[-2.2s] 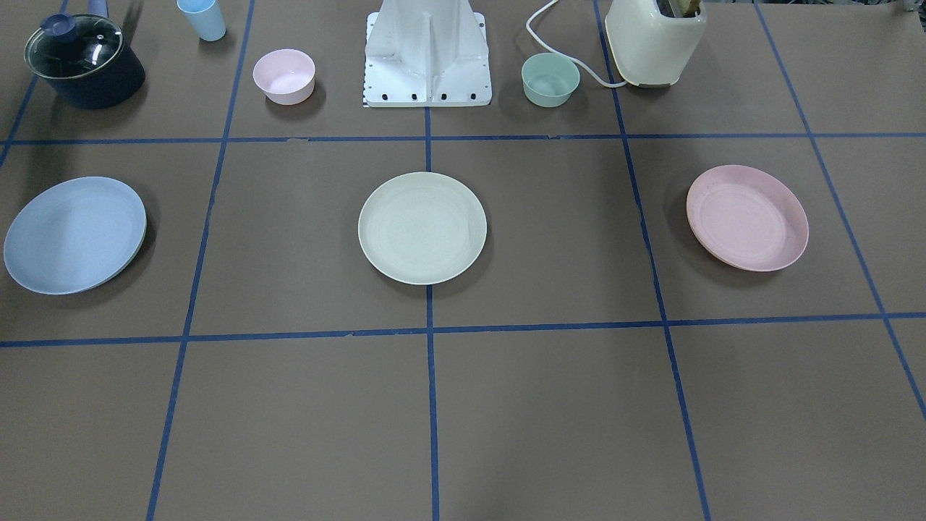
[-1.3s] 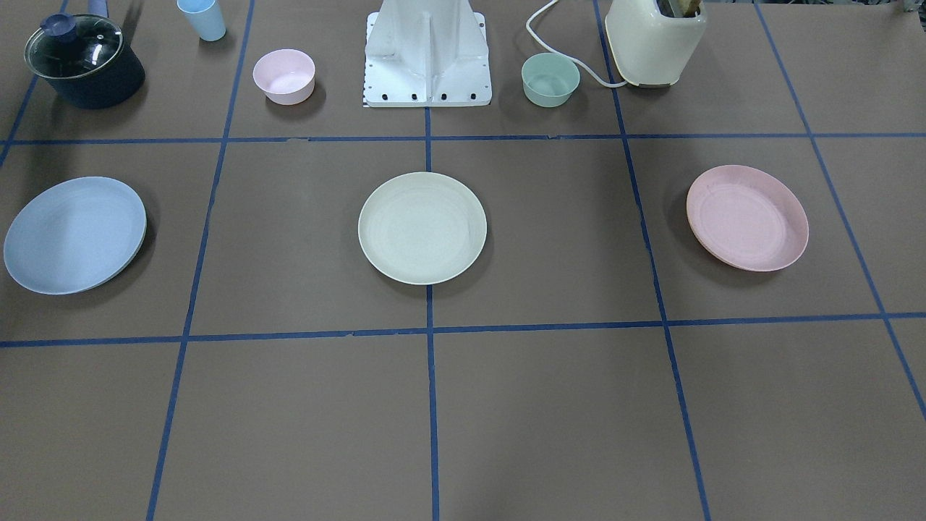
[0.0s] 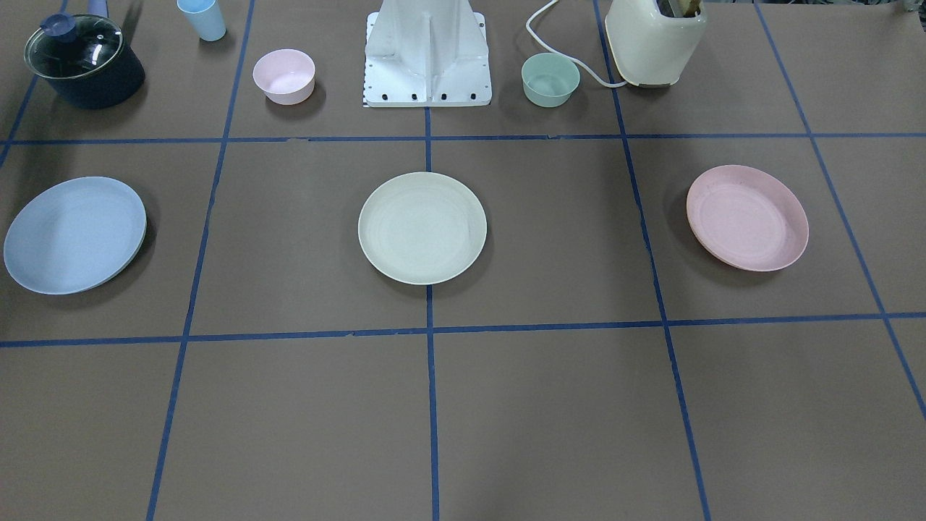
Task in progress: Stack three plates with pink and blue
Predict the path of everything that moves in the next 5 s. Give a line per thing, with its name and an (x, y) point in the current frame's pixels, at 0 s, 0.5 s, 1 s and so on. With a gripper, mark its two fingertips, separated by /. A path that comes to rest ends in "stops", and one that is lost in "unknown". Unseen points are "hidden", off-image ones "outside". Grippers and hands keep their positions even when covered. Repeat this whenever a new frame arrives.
pink plate: (747, 217) (747, 217) (747, 217) (747, 217) (747, 217) (747, 217) (747, 217) (740, 217) (729, 217) (693, 218) (616, 221)
robot's left gripper: outside outside outside outside (895, 199)/(846, 189) (844, 219)/(801, 206) (826, 226)/(786, 213) (813, 228)/(782, 218) (793, 225)/(790, 224) (762, 220)/(759, 220) (676, 215)/(674, 215)

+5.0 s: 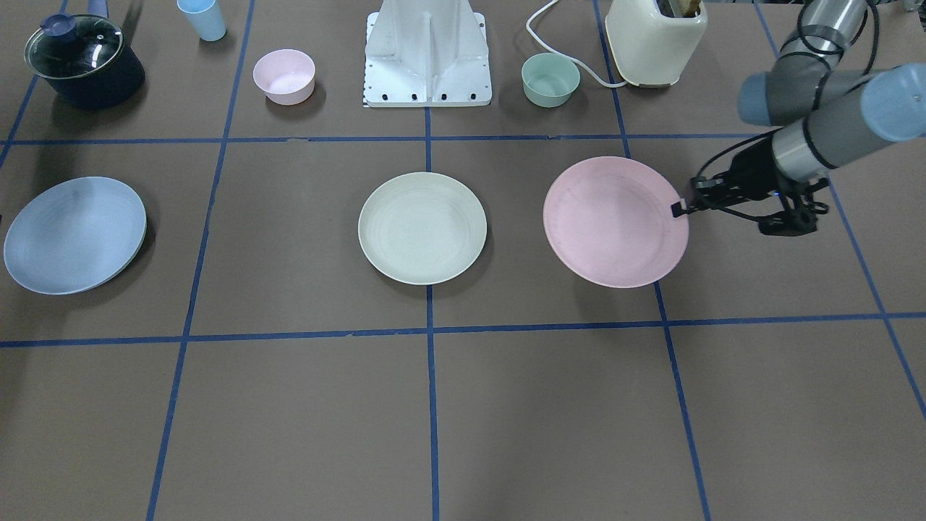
pink plate: (615, 221) (539, 219) (463, 217) (424, 218) (420, 223) stops
blue plate: (75, 234) (75, 234) (75, 234) (75, 234) (75, 234) (75, 234) (75, 234) (75, 234) (75, 234) (84, 236) (107, 242)
robot's left gripper: (673, 215)/(672, 215) (540, 204)/(538, 204) (493, 209)/(491, 209) (481, 212)/(479, 212) (479, 209)/(474, 209) (487, 206)/(461, 202) stops
robot's right gripper: outside outside outside outside outside (10, 226)/outside (17, 226)/outside (20, 226)/outside (21, 233)/outside (7, 238)/outside (15, 231)/(12, 231)

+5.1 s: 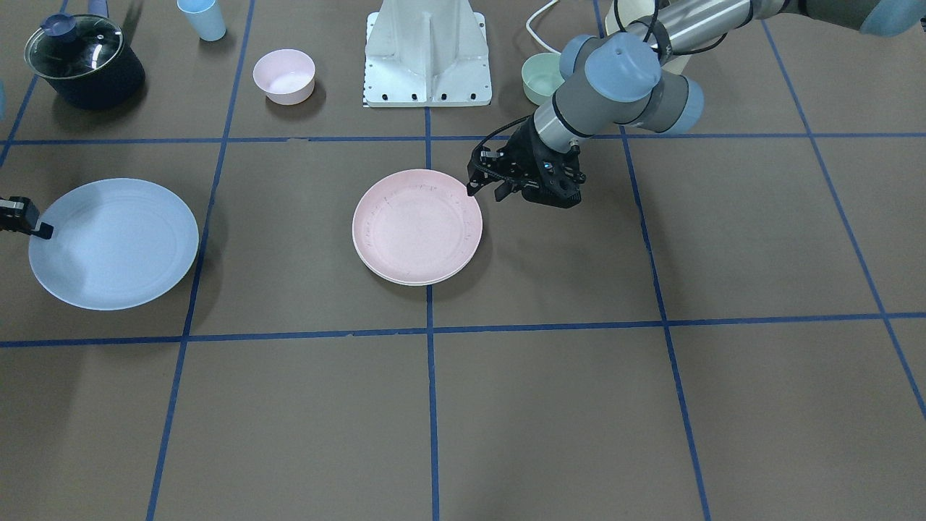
blue plate: (114, 243) (245, 231) (371, 219) (404, 208) (423, 204) (421, 212) (418, 219) stops
robot's left gripper: (492, 200)/(465, 195) (565, 200)/(541, 195) (624, 200)/(599, 194) (626, 201)/(602, 194) (627, 201)/(602, 194) (627, 201)/(603, 194) (676, 210)/(651, 202) (848, 224)/(815, 213) outside outside outside
robot's right gripper: (27, 230)/(24, 230) (150, 222)/(147, 222) (303, 197)/(300, 196) (352, 183)/(350, 183) (360, 185)/(356, 184) (370, 194)/(342, 190) (303, 212)/(262, 202) (118, 233)/(73, 227) outside outside outside

